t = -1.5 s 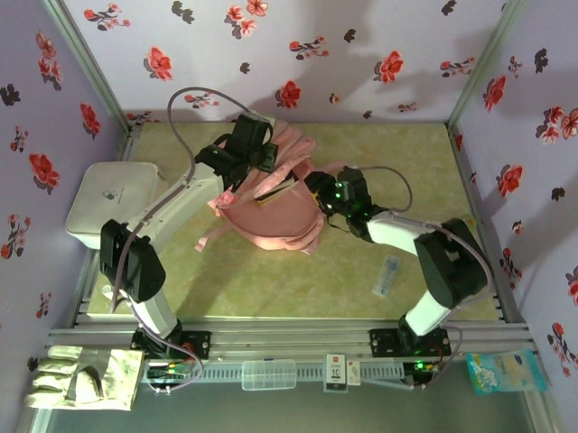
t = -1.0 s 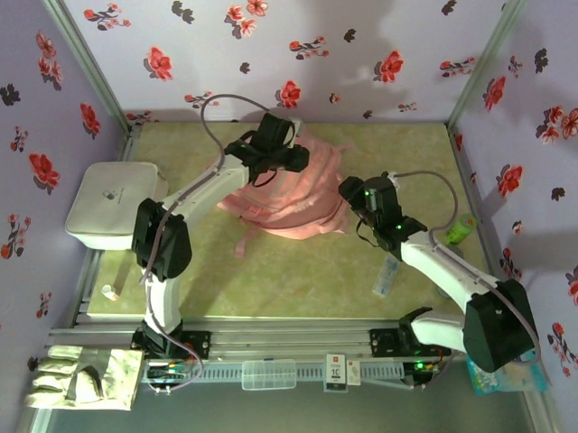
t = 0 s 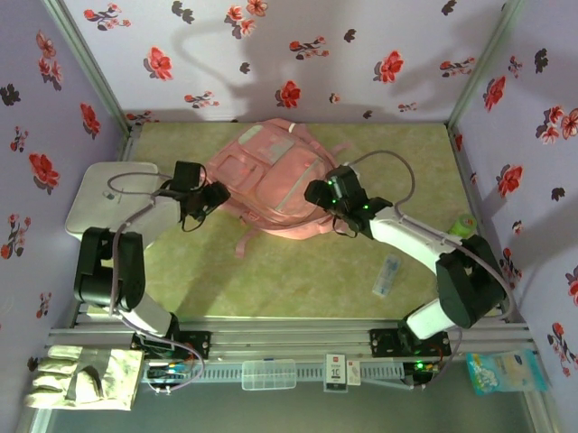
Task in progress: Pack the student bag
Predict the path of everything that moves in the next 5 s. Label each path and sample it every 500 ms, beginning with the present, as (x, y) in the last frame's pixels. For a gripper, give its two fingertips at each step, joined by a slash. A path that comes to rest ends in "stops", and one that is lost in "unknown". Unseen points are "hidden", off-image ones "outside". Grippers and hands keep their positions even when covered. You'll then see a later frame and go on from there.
pink backpack: (277, 179) (277, 177) (277, 175) (284, 171) (292, 168) stops
robot's left gripper: (210, 208)/(225, 195) (217, 207)/(224, 198) (223, 203)/(223, 203) (241, 205)/(241, 205) (252, 203)/(252, 203) stops
robot's right gripper: (312, 191)/(332, 200) (300, 193)/(319, 201) (298, 189)/(316, 194) (318, 175)/(338, 180) (284, 214)/(300, 212) (276, 229)/(284, 228) (277, 221)/(285, 220) (277, 217)/(282, 216) (285, 217)/(287, 216) (302, 222)/(304, 222) (294, 219)/(300, 218)

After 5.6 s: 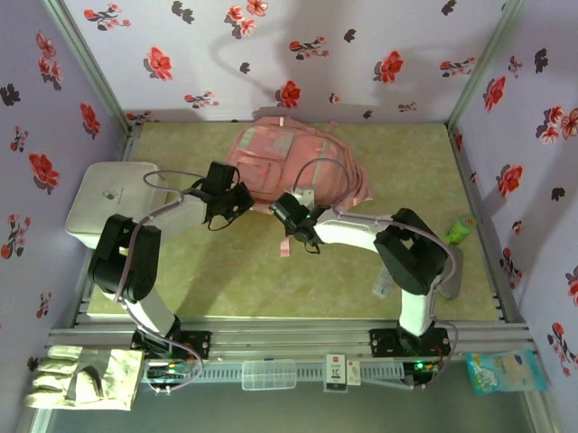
pink backpack: (295, 168) (292, 168) (275, 166) (271, 166) (269, 166) stops
robot's left gripper: (251, 202)/(251, 202) (245, 201)/(245, 201) (212, 199)/(225, 188) (222, 210)/(233, 196) (242, 212)/(248, 204) (243, 206)/(244, 205) (242, 206)/(243, 205) stops
robot's right gripper: (305, 219)/(305, 219) (328, 220)/(328, 220) (287, 217)/(287, 217) (264, 216)/(264, 216) (263, 217)/(263, 217) (290, 221)/(290, 221) (322, 213)/(322, 213) (321, 213)/(324, 213) (305, 209)/(315, 207) (306, 214)/(315, 212) (309, 218)/(314, 217)

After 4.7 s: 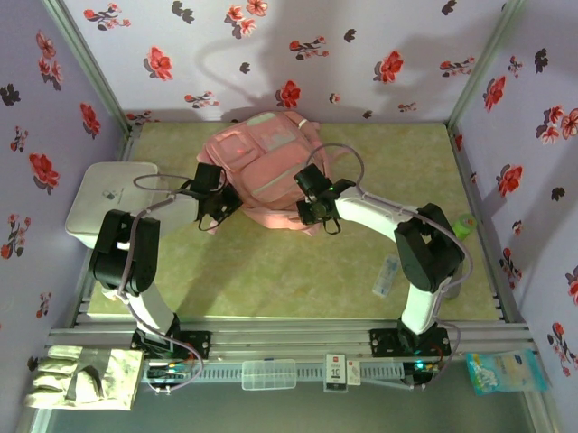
robot's left gripper: (239, 204)/(239, 203) (239, 204)/(239, 203) (239, 205)/(239, 205) (232, 206)/(232, 206) (232, 208)/(232, 207) (232, 206)/(233, 206) (231, 206)/(231, 205) (225, 205)/(226, 205) (218, 198)/(223, 197) (222, 220)/(237, 208) (239, 221)/(245, 214)
robot's right gripper: (307, 215)/(314, 214) (312, 217)/(313, 217) (325, 208)/(326, 208) (311, 215)/(317, 214) (319, 210)/(321, 209) (323, 203)/(324, 203) (319, 202)/(320, 202) (310, 210)/(310, 210) (300, 218)/(301, 218) (285, 224)/(286, 224) (286, 226)/(287, 227)

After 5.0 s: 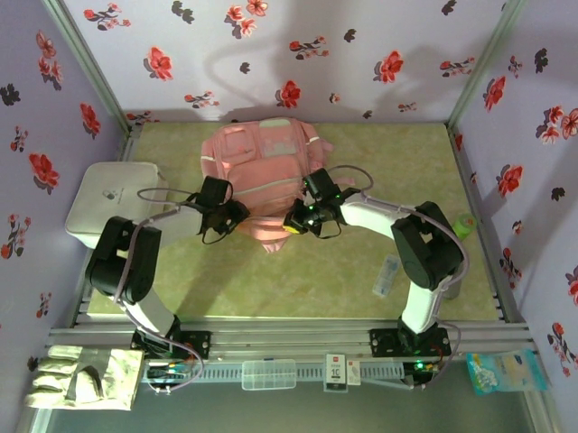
robot's left gripper: (239, 221)/(245, 214) (245, 218)/(246, 217) (245, 218)/(246, 217) (238, 218)/(239, 217) (237, 215)/(239, 215) (232, 203)/(254, 205) (260, 201)/(275, 214) (268, 206)/(275, 216) (268, 209)/(273, 218) (268, 211)/(269, 212) (270, 207)/(270, 208)
robot's right gripper: (286, 226)/(287, 227) (296, 225)/(297, 225) (307, 215)/(307, 215) (317, 216)/(328, 216) (302, 199)/(315, 203) (298, 185)/(300, 186) (291, 178)/(293, 179) (293, 177)/(294, 178) (291, 175)/(293, 176) (301, 166)/(313, 175) (321, 187)/(333, 197)

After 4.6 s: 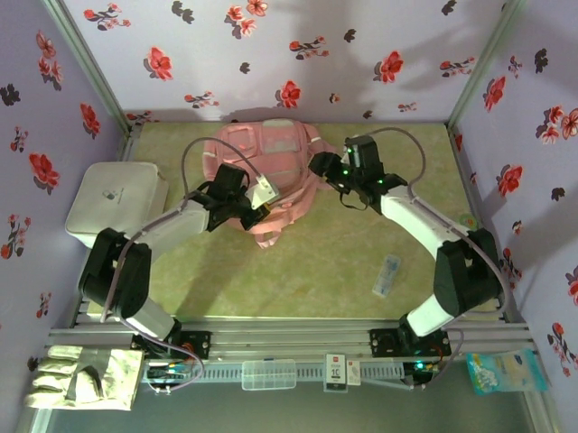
robot's right gripper: (312, 164)/(325, 174) (316, 193)/(328, 203) (297, 182)/(305, 190) (302, 190)/(310, 196) (298, 189)/(308, 193) (283, 196)/(296, 196) (280, 200)/(289, 199) (284, 203)/(289, 202) (285, 207)/(285, 207) (324, 194)/(324, 194) (300, 201)/(312, 199)

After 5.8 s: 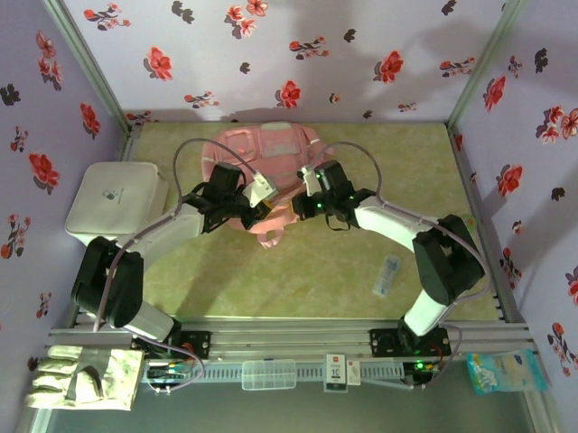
pink backpack: (263, 176) (262, 177) (262, 180) (276, 183) (288, 184) (289, 184) (289, 184) (285, 182) stops
robot's left gripper: (270, 207)/(270, 207) (269, 208)/(269, 208) (262, 215)/(262, 215) (262, 221)/(262, 222) (261, 219)/(261, 220) (257, 193)/(272, 211) (282, 197)/(288, 215) (283, 196)/(284, 198) (274, 188)/(274, 190) stops
robot's right gripper: (294, 204)/(295, 204) (318, 195)/(319, 195) (326, 181)/(326, 181) (331, 194)/(332, 194) (343, 206)/(345, 206) (344, 186)/(365, 191) (340, 184)/(361, 190) (323, 171)/(341, 175) (311, 173)/(326, 174) (315, 185)/(321, 184) (316, 184)/(326, 184)

